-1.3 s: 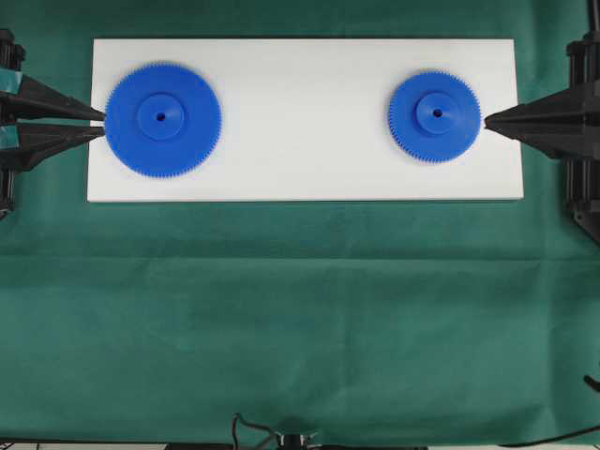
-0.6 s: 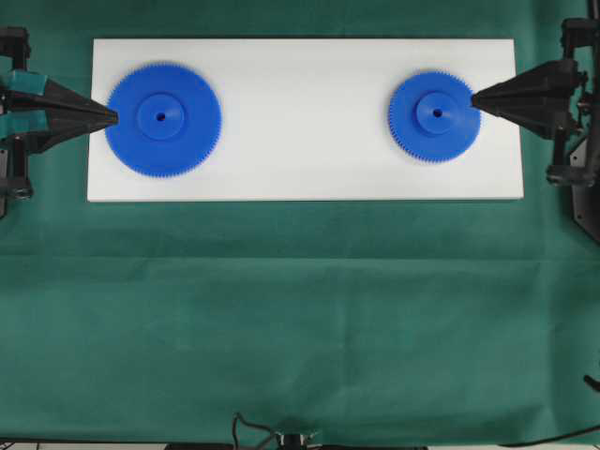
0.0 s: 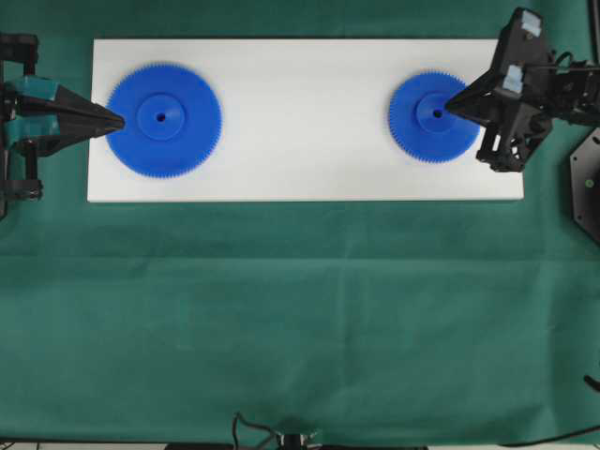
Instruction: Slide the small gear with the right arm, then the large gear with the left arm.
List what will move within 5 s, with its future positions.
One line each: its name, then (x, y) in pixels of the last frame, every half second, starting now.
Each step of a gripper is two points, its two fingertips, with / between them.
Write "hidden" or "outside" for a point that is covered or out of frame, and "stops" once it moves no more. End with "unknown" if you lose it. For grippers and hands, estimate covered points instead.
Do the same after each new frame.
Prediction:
small blue gear: (434, 116) (432, 116) (431, 116) (429, 115) (428, 115) (364, 111) (273, 119) (262, 121) (255, 123) (257, 124) (294, 130)
right gripper: (445, 104)/(445, 109) (439, 105)/(439, 110) (433, 107)/(434, 111) (427, 108)/(428, 112) (425, 108)/(426, 112) (361, 102)/(362, 107) (267, 111)/(268, 116) (255, 114)/(256, 118) (247, 116)/(248, 120) (249, 117)/(250, 121) (287, 123)/(288, 128)

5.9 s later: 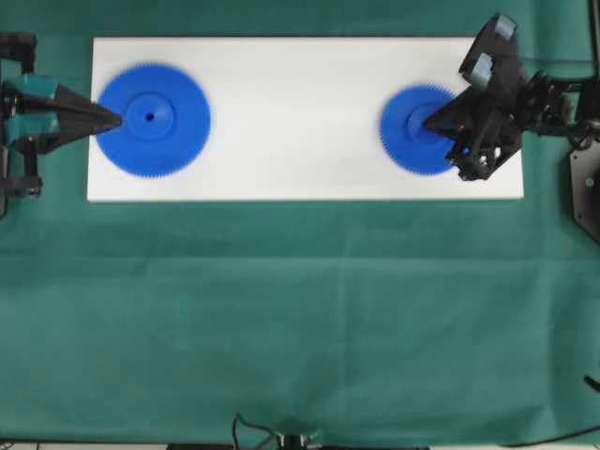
small blue gear: (426, 129) (443, 127) (460, 124) (477, 122) stops
left gripper: (122, 118)/(122, 124) (122, 118)/(122, 124) (122, 118)/(122, 124) (122, 118)/(122, 124) (135, 116)/(135, 121) (149, 114)/(148, 119) (157, 110)/(156, 115) (160, 105)/(159, 110) (156, 105)/(155, 110) (146, 109)/(145, 114) (145, 115)/(143, 120)
right gripper: (423, 122)/(424, 127) (439, 114)/(440, 119) (456, 107)/(457, 112) (472, 99)/(473, 104) (467, 73)/(468, 78) (462, 47)/(463, 51) (459, 36)/(460, 41) (459, 37)/(460, 42) (458, 39)/(459, 43) (455, 41)/(456, 46) (454, 42)/(455, 47)

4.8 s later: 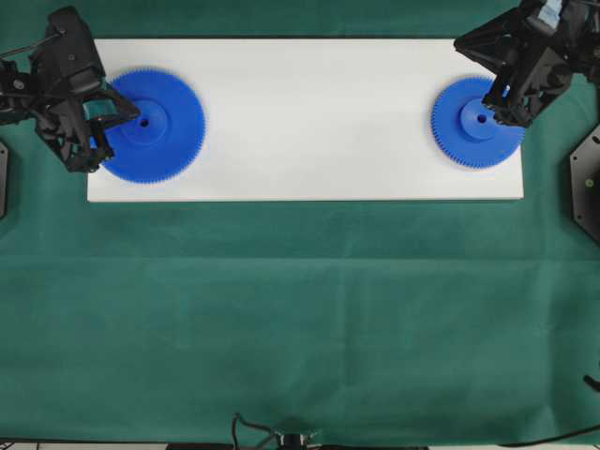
small blue gear: (477, 122) (477, 122) (477, 122) (478, 122) (484, 122) (491, 123) (499, 122) (504, 121) stops
large blue gear: (147, 126) (147, 126) (154, 124) (198, 119) (302, 120) (387, 120) (396, 121) (401, 122) (397, 122) (352, 126) (254, 134)
left gripper: (141, 112)/(139, 116) (150, 119)/(148, 124) (155, 118)/(154, 123) (203, 113)/(201, 117) (309, 114)/(307, 118) (396, 115)/(395, 119) (405, 116)/(403, 120) (411, 116)/(409, 121) (407, 116)/(405, 121) (360, 120)/(358, 124) (258, 128)/(256, 133)
right gripper: (454, 42)/(455, 47) (454, 42)/(455, 47) (453, 44)/(454, 48) (450, 49)/(451, 54) (448, 52)/(449, 56) (445, 54)/(446, 58) (441, 55)/(442, 60) (438, 56)/(439, 61) stops

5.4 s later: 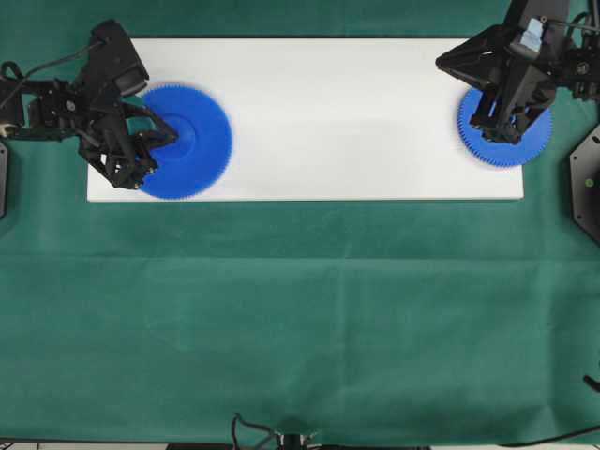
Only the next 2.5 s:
large blue gear: (175, 141) (169, 130) (162, 121) (155, 123) stops
left gripper: (177, 135)/(175, 140) (170, 124)/(169, 128) (164, 114)/(162, 119) (159, 114)/(157, 118) (166, 104)/(164, 108) (176, 92)/(174, 97)

